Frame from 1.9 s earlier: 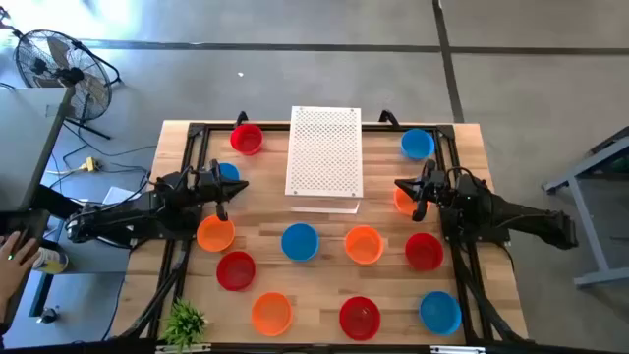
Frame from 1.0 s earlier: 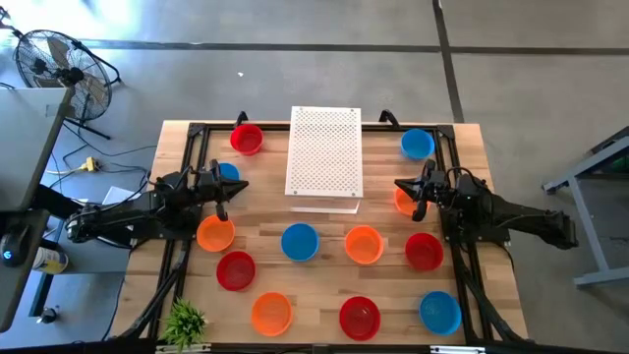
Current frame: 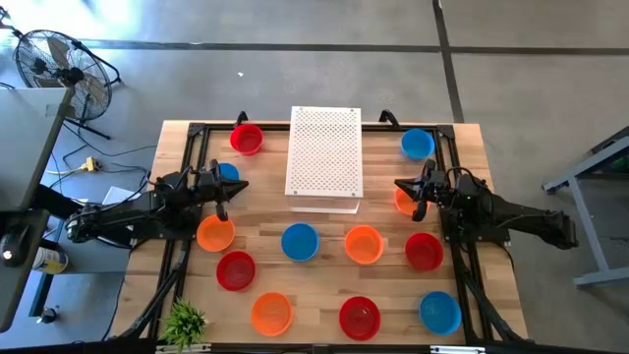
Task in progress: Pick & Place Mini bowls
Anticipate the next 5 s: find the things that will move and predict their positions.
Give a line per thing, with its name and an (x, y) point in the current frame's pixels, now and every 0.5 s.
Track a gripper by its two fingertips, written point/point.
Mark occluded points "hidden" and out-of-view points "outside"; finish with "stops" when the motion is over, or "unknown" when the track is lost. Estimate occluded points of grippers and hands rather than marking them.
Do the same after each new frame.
orange mini bowl: (364, 244) (364, 244) (364, 244) (364, 244) (364, 244) (364, 244) (367, 244) (350, 235) (322, 155) (313, 121) (311, 115)
robot's right gripper: (395, 182)/(395, 182) (399, 174)/(399, 174) (400, 181)/(400, 181) (379, 204)/(379, 204) (368, 237)/(369, 235) (369, 267)/(368, 256) (370, 266)/(369, 262) (356, 265)/(356, 265) (321, 172)/(321, 172) (313, 136)/(313, 136) (311, 134)/(310, 132)

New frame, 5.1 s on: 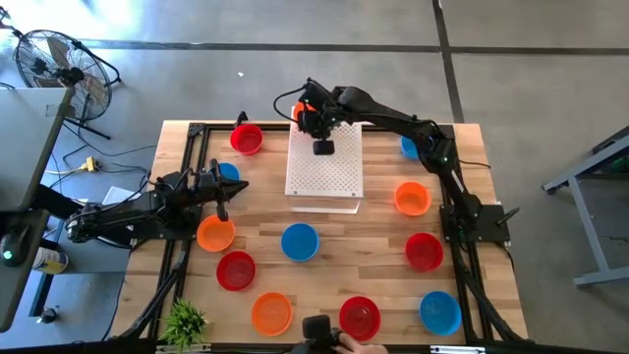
blue mini bowl: (223, 178) (223, 178) (223, 178) (223, 178) (223, 178) hidden (224, 174) (231, 162) (263, 154) (301, 148) (306, 148)
robot's left gripper: (249, 185)/(249, 185) (250, 188)/(250, 188) (251, 187)/(251, 187) (251, 180)/(251, 180) (238, 182)/(239, 183) (234, 179)/(239, 184) (237, 187)/(241, 190) (239, 174)/(239, 174) (278, 162)/(278, 162) (304, 163)/(304, 163) (306, 159)/(307, 163)
robot's right gripper: (312, 133)/(312, 129) (310, 137)/(310, 136) (340, 157)/(340, 156) (372, 175)/(372, 175) (375, 184)/(375, 184) (374, 192)/(374, 192) stops

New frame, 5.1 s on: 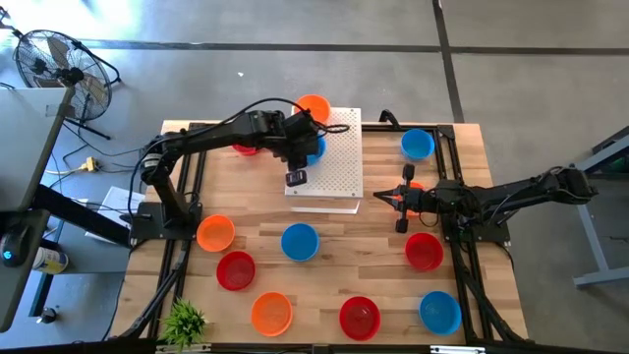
robot's left gripper: (306, 158)/(306, 163) (306, 155)/(307, 157) (299, 156)/(299, 156) (280, 173)/(280, 173) (277, 180)/(277, 180) stops
robot's right gripper: (373, 194)/(373, 194) (374, 193)/(374, 193) (373, 194)/(373, 194) (375, 188)/(375, 188) (379, 201)/(379, 201) (378, 228)/(379, 225) (400, 260)/(408, 252) (400, 262)/(410, 253) (406, 264)/(410, 262) (389, 267)/(389, 267) (400, 263)/(404, 258)

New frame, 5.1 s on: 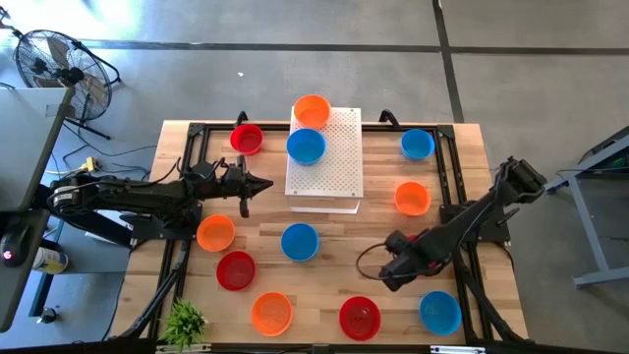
red mini bowl: (423, 253) (411, 238) (399, 223) (387, 208) (366, 156) (354, 141) (350, 136) stops
robot's right gripper: (398, 268)/(405, 263) (397, 264)/(401, 261) (392, 263)/(392, 263) (377, 225)/(377, 225) (362, 167)/(362, 167) (350, 160)/(350, 160) (349, 154)/(349, 154) (347, 152)/(347, 152) (345, 152)/(345, 152) (344, 154)/(344, 154) (348, 158)/(348, 158)

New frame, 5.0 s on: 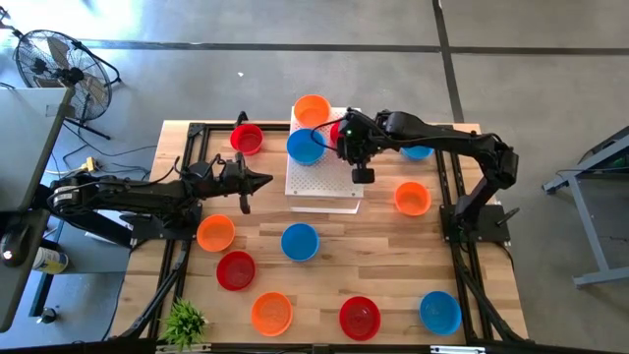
robot's right gripper: (348, 158)/(348, 158) (345, 159)/(345, 154) (320, 161)/(319, 151) (316, 160)/(315, 158) (313, 163)/(313, 163) (310, 166)/(310, 164) (320, 157)/(319, 151) (371, 145)/(372, 144) (373, 150)/(373, 150) (365, 145)/(365, 145) (362, 146)/(362, 146)

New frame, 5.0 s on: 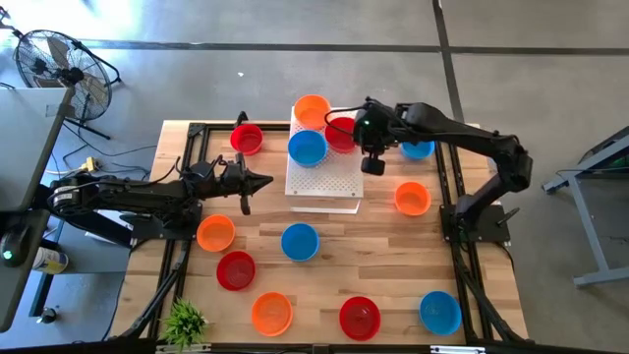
red mini bowl: (236, 270) (236, 270) (236, 270) (236, 270) (236, 270) (236, 270) (260, 270) (316, 255) (337, 257) stops
robot's left gripper: (273, 179)/(273, 179) (274, 180)/(274, 180) (276, 191)/(276, 191) (264, 223)/(264, 223) (252, 244)/(251, 252) (246, 251)/(245, 258) (261, 253)/(261, 253) (317, 241)/(317, 241) (335, 239)/(335, 239) (336, 233)/(336, 233) (339, 238)/(340, 239)
robot's right gripper: (362, 146)/(362, 146) (368, 168)/(368, 168) (378, 181)/(378, 181) (378, 194)/(378, 194) stops

